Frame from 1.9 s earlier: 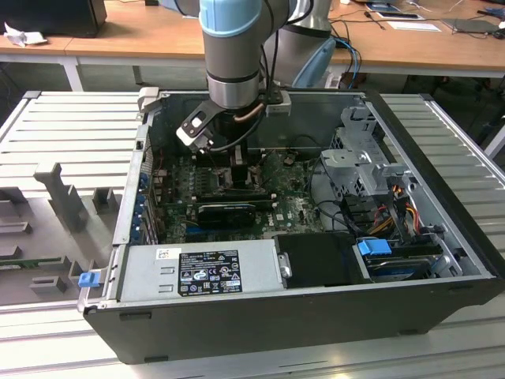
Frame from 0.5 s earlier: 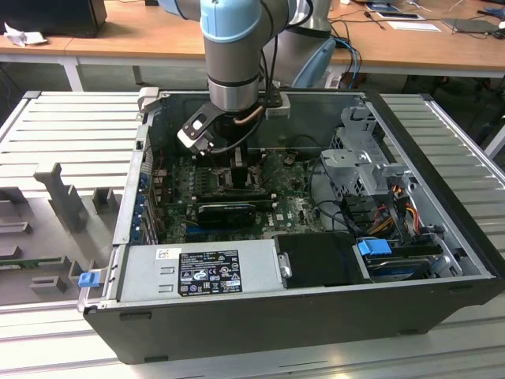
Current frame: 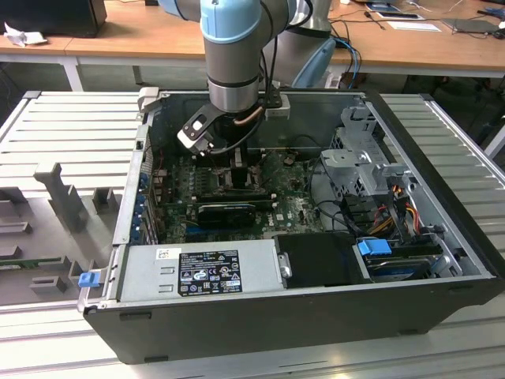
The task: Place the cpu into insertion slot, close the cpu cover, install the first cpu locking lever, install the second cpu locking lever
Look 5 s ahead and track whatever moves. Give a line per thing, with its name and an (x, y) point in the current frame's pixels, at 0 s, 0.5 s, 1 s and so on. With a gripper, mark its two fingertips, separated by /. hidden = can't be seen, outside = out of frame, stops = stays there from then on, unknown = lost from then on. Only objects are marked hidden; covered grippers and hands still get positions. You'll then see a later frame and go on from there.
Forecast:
gripper: (239, 190)/(238, 174) (239, 191)/(238, 173) (239, 190)/(238, 172) (239, 184)/(238, 173) (239, 178)/(239, 177) (239, 177)/(239, 177) (239, 176)/(239, 175) (241, 176)/(241, 175) (245, 176)/(245, 176) (246, 176)/(246, 176) (246, 172)/(246, 172)

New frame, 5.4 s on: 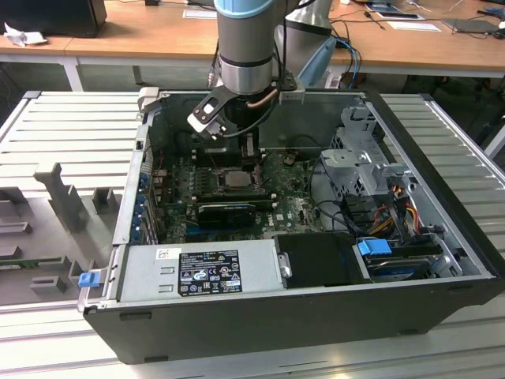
gripper: (248, 172)/(248, 172) (249, 168)/(249, 167) (249, 163)/(249, 163) (250, 163)/(250, 162) (251, 162)/(251, 161) (252, 160)/(252, 160) (255, 158)/(255, 158) (256, 155)/(256, 155) (258, 152)/(258, 152) (262, 151)/(262, 151) (269, 151)/(269, 151)

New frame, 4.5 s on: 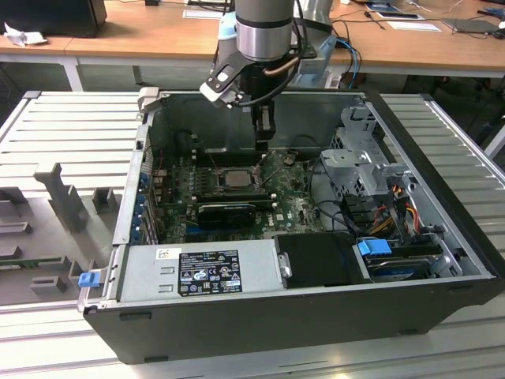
gripper: (262, 151)/(262, 151) (269, 151)/(269, 151) (276, 151)/(276, 151) (281, 151)/(281, 150) (284, 151)/(284, 151) (289, 152)/(289, 152) (292, 157)/(292, 157) (292, 161)/(292, 161) (288, 162)/(288, 162) (286, 163)/(286, 162) (284, 163)/(284, 162)

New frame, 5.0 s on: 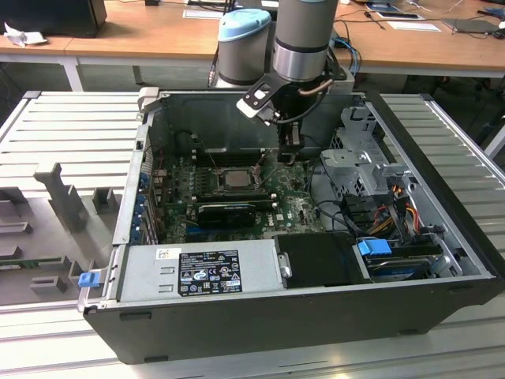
metal CPU socket cover: (266, 167) (265, 167) (264, 167) (263, 166) (262, 166) (260, 165) (258, 165) (249, 171) (238, 178) stops
gripper: (284, 163)/(284, 162) (282, 163)/(282, 162) (280, 163)/(280, 163) (279, 163)/(279, 163) (276, 163)/(276, 163) (274, 163)/(274, 163) (271, 163)/(271, 163) (267, 163)/(267, 163) (263, 163)/(263, 163) (261, 168)/(261, 167) (249, 170)/(249, 170)

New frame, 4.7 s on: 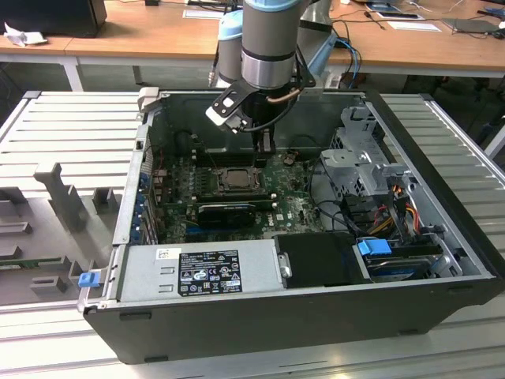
gripper: (259, 169)/(259, 168) (246, 171)/(246, 171) (242, 172)/(242, 172) (238, 172)/(238, 172) (236, 172)/(236, 172) (236, 172)/(236, 172) (236, 171)/(236, 171) (236, 169)/(236, 169) (236, 168)/(236, 167) (236, 166)/(236, 166) (237, 162)/(236, 162)

